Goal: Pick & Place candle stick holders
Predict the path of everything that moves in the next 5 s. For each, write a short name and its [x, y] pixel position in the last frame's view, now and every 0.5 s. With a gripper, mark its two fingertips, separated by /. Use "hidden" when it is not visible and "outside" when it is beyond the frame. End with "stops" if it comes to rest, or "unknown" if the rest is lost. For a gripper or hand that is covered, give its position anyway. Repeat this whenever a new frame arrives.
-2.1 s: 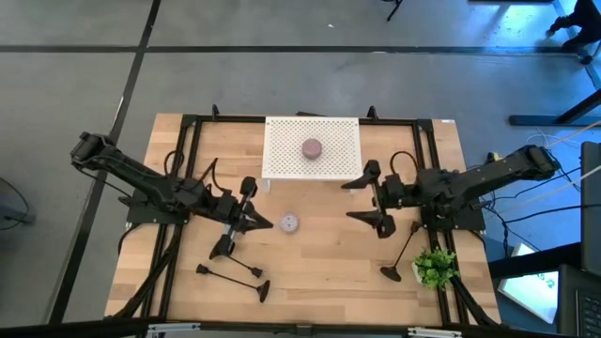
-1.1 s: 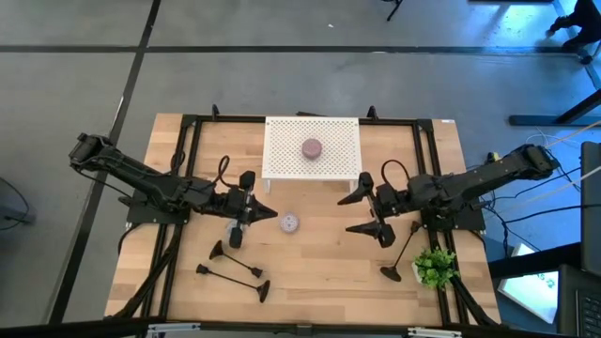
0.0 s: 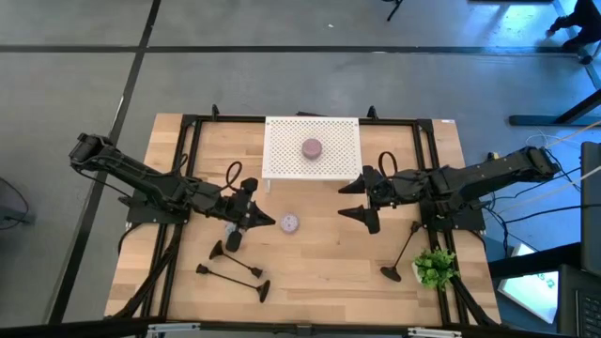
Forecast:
black candlestick holder: [400, 253] [400, 253] [400, 253] [400, 253] [400, 253] [400, 253] [400, 253] [399, 253] [394, 252] [383, 250] [371, 249]
robot's right gripper: [338, 212]/[339, 192] [338, 211]/[338, 192] [339, 207]/[344, 192] [351, 204]/[363, 198] [358, 236]/[370, 230] [384, 261]/[400, 256] [391, 254]/[408, 250] [389, 256]/[406, 251] [388, 256]/[402, 252] [386, 253]/[393, 250] [374, 251]/[375, 250]

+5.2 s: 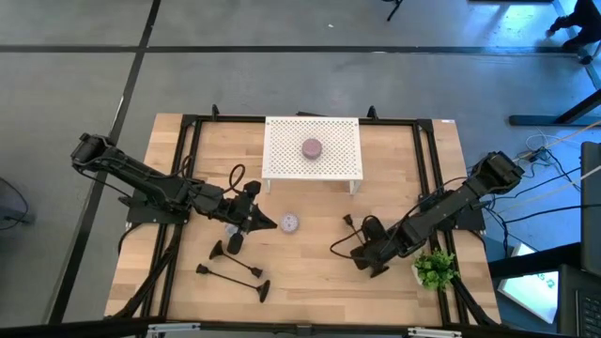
black candlestick holder: [366, 248] [336, 244] [318, 227] [309, 211] [303, 198] [301, 181] [312, 152] [321, 126] [324, 113] [326, 94] [316, 95]
robot's left gripper: [277, 226]/[277, 226] [276, 228]/[276, 228] [276, 230]/[276, 230] [273, 235]/[273, 235] [270, 243]/[270, 243] [270, 243]/[270, 243] [277, 214]/[277, 214] [284, 186]/[284, 186] [282, 171]/[282, 171] [279, 161]/[279, 161] [282, 160]/[282, 160]
robot's right gripper: [364, 252]/[364, 252] [334, 251]/[335, 250] [317, 228]/[317, 227] [304, 214]/[304, 213] [293, 203]/[293, 202] [298, 176]/[298, 175] [314, 135]/[314, 135] [316, 125]/[316, 125] [316, 116]/[316, 116] [323, 95]/[323, 94] [310, 96]/[311, 95]

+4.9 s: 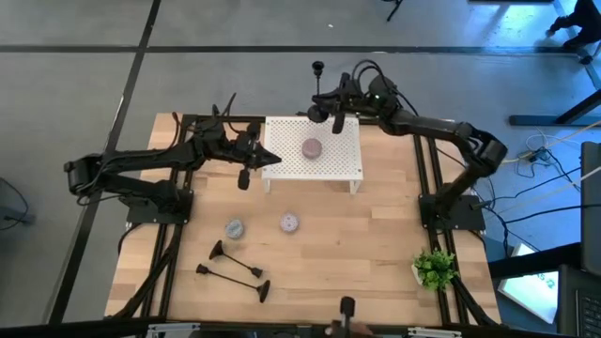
black candlestick holder: [317, 95] [312, 96] [314, 105] [314, 108] [314, 108] [312, 112] stops
robot's right gripper: [313, 97]/[313, 96] [306, 99]/[306, 99] [309, 106]/[310, 106] [309, 110]/[309, 110] [309, 110]/[309, 110] [306, 114]/[306, 114] [310, 114]/[310, 113] [310, 113]/[310, 113] [308, 115]/[309, 115] stops

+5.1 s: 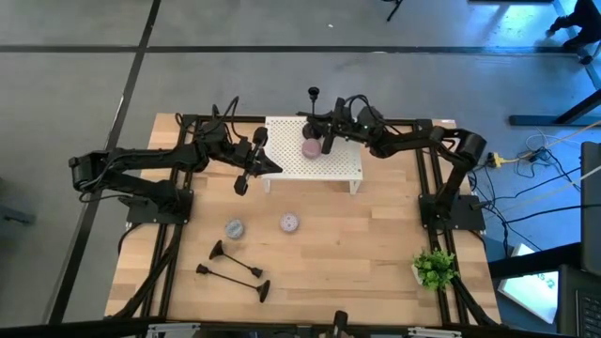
robot's left gripper: [282, 170]/[282, 170] [282, 170]/[282, 170] [282, 170]/[282, 170] [282, 170]/[282, 170] [282, 170]/[282, 171] [282, 170]/[282, 171] [282, 170]/[282, 170] [282, 174]/[282, 175] [281, 185]/[281, 185] stops
robot's right gripper: [307, 118]/[308, 116] [307, 119]/[308, 117] [307, 120]/[308, 116] [305, 123]/[308, 114] [305, 122]/[308, 114] [305, 122]/[310, 111] [306, 126]/[312, 112] [307, 127]/[313, 114] [308, 129]/[315, 115] [326, 127]/[334, 113] [326, 137]/[333, 122]

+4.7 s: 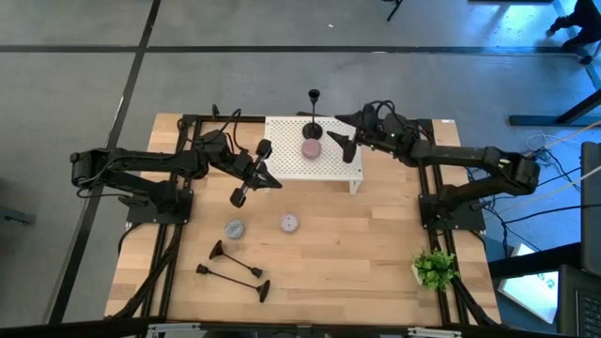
robot's left gripper: [281, 186]/[281, 186] [281, 190]/[281, 190] [280, 193]/[280, 193] [280, 217]/[280, 217] [278, 238]/[278, 238] [281, 254]/[281, 255] [276, 259]/[276, 260] [269, 260]/[268, 260] [266, 257]/[266, 258] [259, 255]/[259, 255] [261, 252]/[261, 252]
robot's right gripper: [327, 131]/[335, 117] [328, 139]/[335, 123] [339, 162]/[342, 144] [340, 194]/[337, 174] [340, 219]/[334, 197] [331, 223]/[325, 201] [318, 236]/[310, 214] [311, 242]/[303, 221] [314, 250]/[305, 229] [316, 250]/[308, 230] [306, 246]/[303, 227]

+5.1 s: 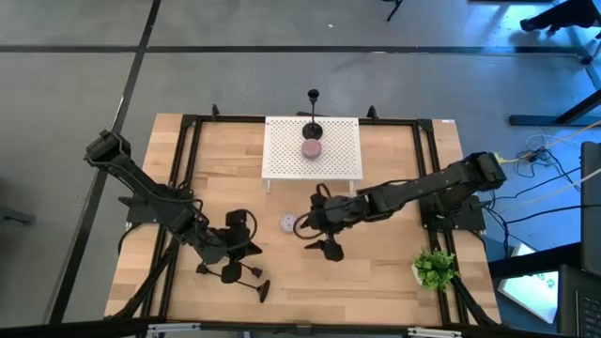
robot's right gripper: [306, 248]/[302, 229] [304, 254]/[298, 235] [299, 249]/[296, 230] [292, 236]/[293, 219] [291, 233]/[292, 215] [290, 231]/[291, 213] [290, 229]/[292, 212] [288, 226]/[291, 209] [287, 227]/[290, 210] [285, 227]/[289, 211] [285, 240]/[286, 223]

